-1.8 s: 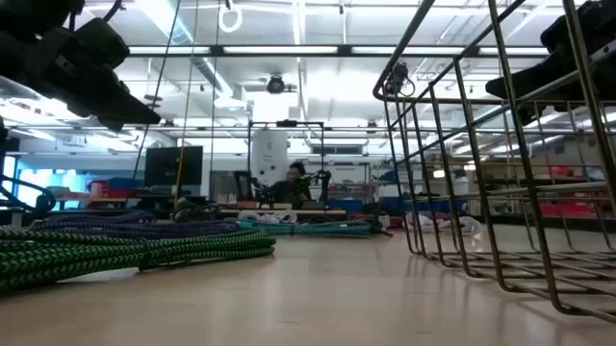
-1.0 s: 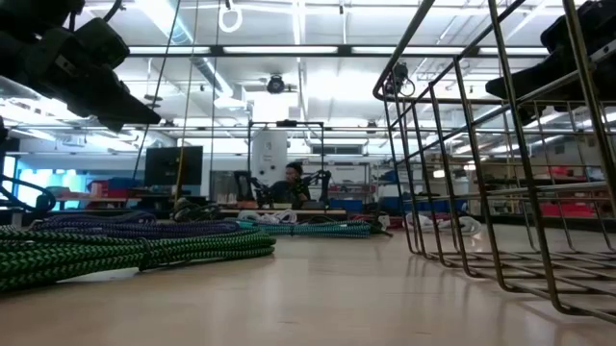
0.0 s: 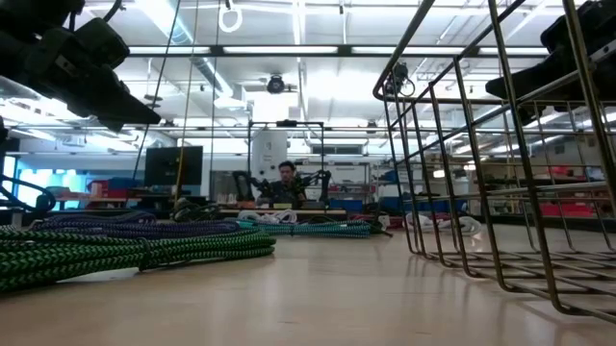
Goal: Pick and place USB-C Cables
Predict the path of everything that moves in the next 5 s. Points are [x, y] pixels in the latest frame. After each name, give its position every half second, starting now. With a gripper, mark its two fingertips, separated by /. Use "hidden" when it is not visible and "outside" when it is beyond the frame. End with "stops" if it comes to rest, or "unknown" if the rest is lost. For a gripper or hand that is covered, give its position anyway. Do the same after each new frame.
robot's left gripper: [161, 121]/[160, 120] [168, 105]/[167, 103] [176, 77]/[176, 74] [181, 26]/[181, 22] [181, 19]/[180, 15] [182, 18]/[182, 15] [182, 33]/[182, 19] [183, 38]/[183, 24] [183, 38]/[183, 24] [183, 38]/[183, 24] [184, 49]/[185, 36]
robot's right gripper: [486, 89]/[485, 90] [486, 89]/[485, 90] [485, 90]/[484, 91] [481, 88]/[480, 89] [485, 23]/[484, 25] outside outside/[469, 2] [478, 55]/[483, 61] [475, 100]/[484, 104] [451, 146]/[457, 150] [465, 189]/[469, 189]

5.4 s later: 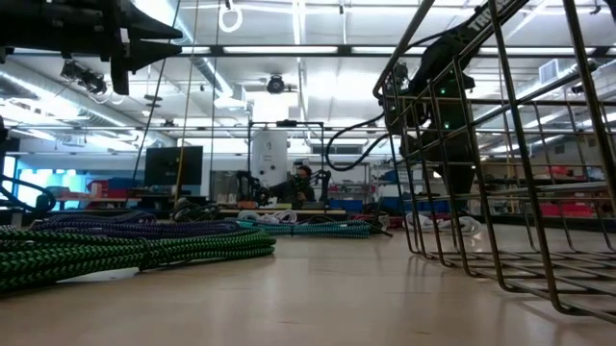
black cable with red tie: [429, 215] [429, 215] [431, 214] [431, 206] [413, 115] [388, 10] [448, 19] hidden hidden [595, 237] [595, 237]
robot's left gripper: [184, 49]/[185, 36] [184, 49]/[185, 36] [184, 49]/[185, 36] [184, 49]/[185, 36] [184, 50]/[185, 36] [184, 50]/[185, 37] [184, 50]/[185, 36] [184, 51]/[185, 37] [184, 51]/[185, 37] [192, 78]/[194, 67] [193, 125]/[196, 116]
robot's right gripper: [457, 209]/[461, 208] [458, 210]/[462, 209] [470, 227]/[474, 225] [470, 223]/[471, 223] [415, 106]/[415, 106] outside outside outside outside [490, 23]/[486, 36] outside

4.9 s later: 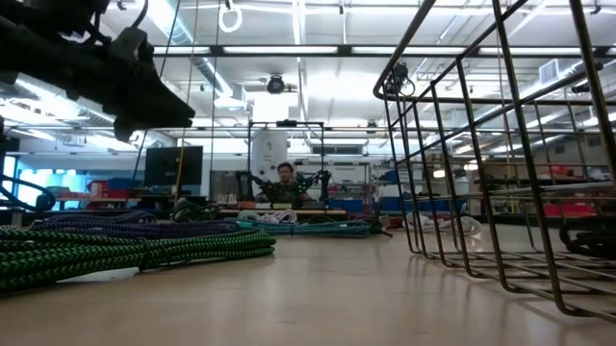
robot's left gripper: [193, 124]/[196, 115] [190, 131]/[193, 123] [172, 159]/[175, 154] [171, 162]/[173, 156] [200, 155]/[202, 157] [223, 172]/[226, 173] [217, 177]/[208, 178] [205, 188]/[202, 187] [203, 201]/[206, 202] [203, 217]/[206, 222] [208, 220]/[209, 221]

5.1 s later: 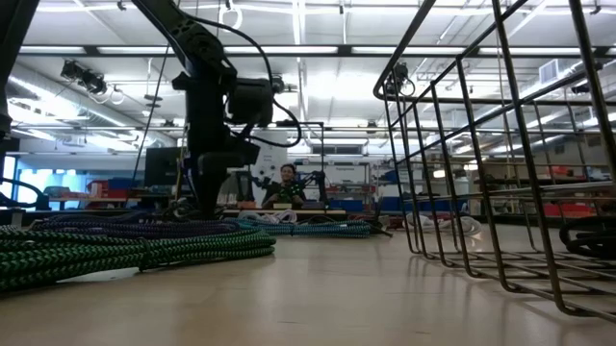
black coiled cable: [195, 209] [227, 130] [278, 6] hidden hidden hidden hidden hidden hidden hidden [273, 8]
robot's left gripper: [209, 220]/[209, 220] [240, 98]/[240, 97] outside outside outside outside outside outside outside outside outside

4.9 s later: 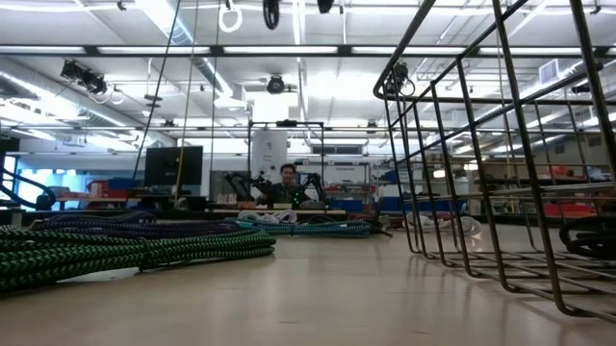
black coiled cable: [273, 8] hidden [413, 3] [534, 8] hidden [569, 65] [558, 157] [551, 213] stops
robot's left gripper: outside outside outside outside outside outside [237, 21]/[247, 9] [197, 120]/[215, 112] [79, 186]/[102, 183] [98, 192]/[122, 187] [93, 230]/[119, 231]
robot's right gripper: outside outside outside outside outside outside outside/[456, 11] outside outside outside outside

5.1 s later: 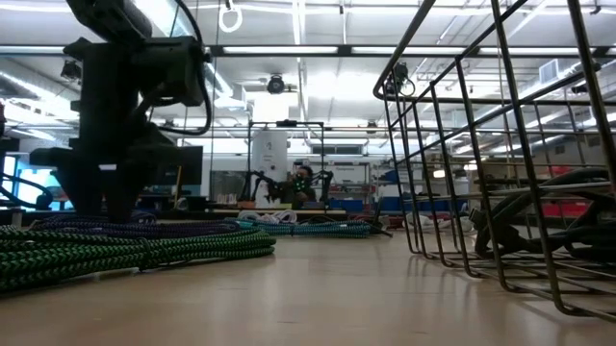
purple braided cable: [98, 222] [104, 221] [181, 123] hidden hidden hidden hidden [355, 17] [388, 2] hidden hidden
robot's left gripper: [93, 234]/[119, 236] [109, 238]/[115, 239] [201, 158]/[203, 156] outside outside outside outside outside outside [291, 8]/outside [291, 15]/outside

